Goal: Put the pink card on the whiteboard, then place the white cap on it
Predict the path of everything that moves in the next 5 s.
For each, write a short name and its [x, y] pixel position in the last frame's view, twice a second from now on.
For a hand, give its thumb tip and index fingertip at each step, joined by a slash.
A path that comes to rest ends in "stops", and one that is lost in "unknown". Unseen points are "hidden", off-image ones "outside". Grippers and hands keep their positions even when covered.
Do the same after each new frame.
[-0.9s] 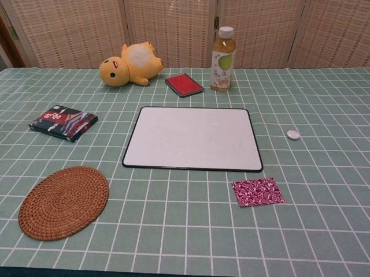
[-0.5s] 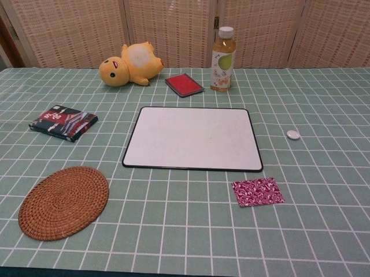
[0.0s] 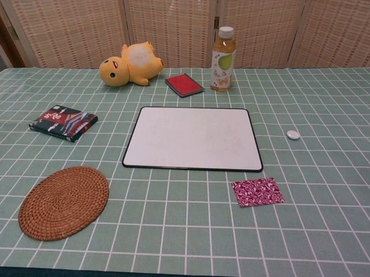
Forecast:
pink patterned card: [258, 192] [258, 192] [258, 192] [258, 192] [258, 192] [257, 192] [258, 193] [249, 168] [233, 146] [214, 141] [213, 145]
robot hand: outside [325, 185]/[286, 141] [291, 200]/[256, 161] [275, 207]/[241, 172] [271, 209]/[240, 177] [270, 207]/[243, 178] [271, 206]/[246, 180] [261, 181]/[238, 155] [242, 158]/[223, 136] [232, 142]/[214, 120] [278, 130]/[263, 111]

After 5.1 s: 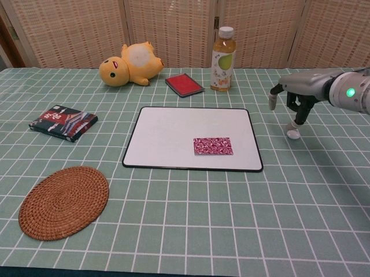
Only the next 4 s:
round white cap: [293, 134] [293, 134] [293, 134] [291, 132] [278, 130] [236, 136] [219, 140] [214, 143] [214, 144]
robot hand: [287, 128]/[272, 109] [302, 137]/[287, 124] [295, 140]/[288, 128] [292, 137]/[286, 127] [280, 135]/[274, 125] [238, 141]/[232, 131] [222, 145]/[214, 135] [232, 133]/[216, 116] [303, 110]/[284, 86]

